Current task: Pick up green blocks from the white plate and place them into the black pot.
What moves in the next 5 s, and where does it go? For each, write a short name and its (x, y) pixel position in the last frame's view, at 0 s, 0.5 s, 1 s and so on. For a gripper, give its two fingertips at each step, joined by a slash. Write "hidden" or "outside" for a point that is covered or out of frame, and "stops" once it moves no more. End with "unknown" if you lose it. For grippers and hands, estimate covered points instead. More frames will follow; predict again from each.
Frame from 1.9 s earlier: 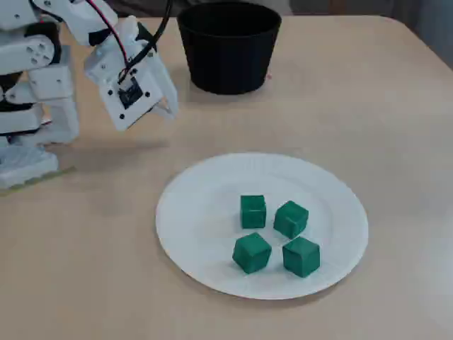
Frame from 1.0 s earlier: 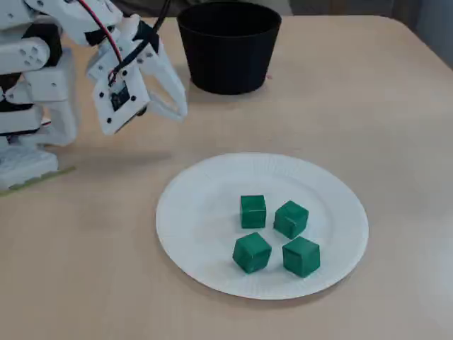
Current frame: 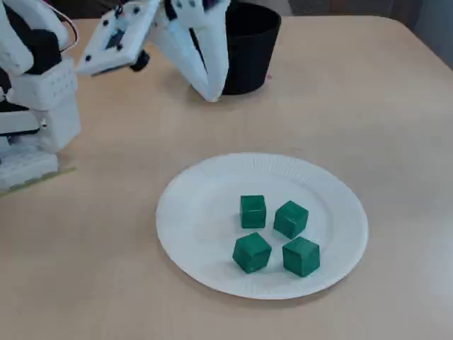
green cube: (252, 253) (252, 253) (252, 253) (252, 253) (252, 253) (275, 235) (338, 1) hidden hidden hidden hidden
gripper: (220, 97)/(220, 97) (195, 160)/(195, 160) (209, 192)/(247, 217) (218, 218)/(260, 250) (229, 239)/(263, 267) (260, 236)/(276, 246) outside outside (238, 6)/outside (250, 26)/(250, 25) (267, 113)/(267, 113)

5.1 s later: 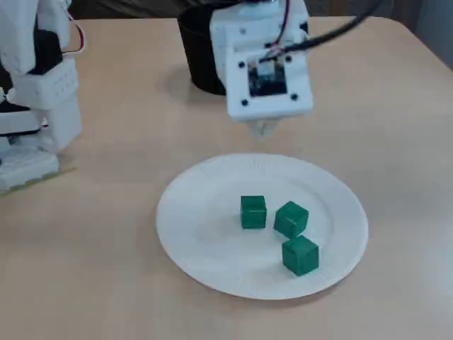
green cube: (300, 256) (300, 256) (300, 256) (300, 256) (300, 256) (297, 258) (339, 193) hidden hidden (223, 0) (224, 1)
gripper: (266, 134)/(266, 134) (243, 211)/(243, 211) (257, 219)/(257, 219) (262, 239)/(312, 226) (270, 254)/(320, 240) (280, 266)/(305, 258) (300, 246)/(321, 241) outside outside outside (219, 4)/outside

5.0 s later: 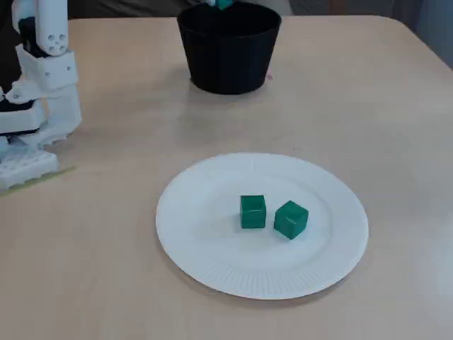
green cube: (291, 220) (291, 220) (291, 220) (291, 220) (291, 220) (291, 220) (291, 220) (291, 218) (403, 53) hidden hidden
gripper: (219, 4)/outside outside (282, 27)/(282, 27) (289, 143)/(318, 137) (282, 185)/(337, 186) (283, 200)/(336, 212) (277, 214)/(319, 228) (283, 222)/(299, 229) (396, 77)/(416, 65) outside (234, 7)/outside

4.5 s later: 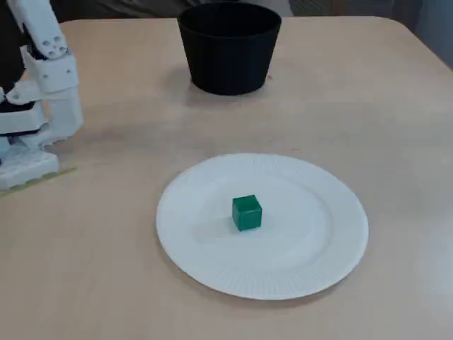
green cube: (247, 212) (247, 212) (247, 212) (247, 212) (247, 212) (247, 212) (247, 212) (242, 208) (392, 73) hidden hidden
gripper: outside (234, 7)/outside (227, 28)/outside (255, 59)/(255, 59) (224, 151)/(224, 151) (224, 189)/(235, 216) (226, 184)/(239, 213) (229, 207)/(235, 221) (364, 163)/(386, 162) outside outside

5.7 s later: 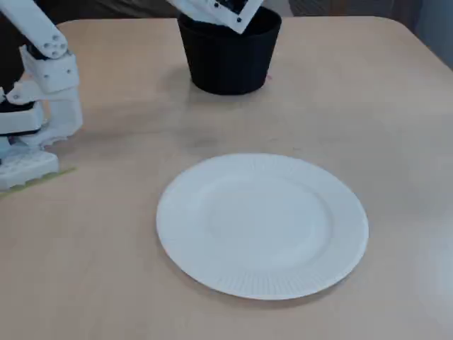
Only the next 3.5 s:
gripper: (242, 22)/(249, 11) (236, 28)/outside (234, 17)/(234, 17) (198, 63)/(198, 63) (186, 111)/(186, 111) (183, 121)/(183, 121) stops

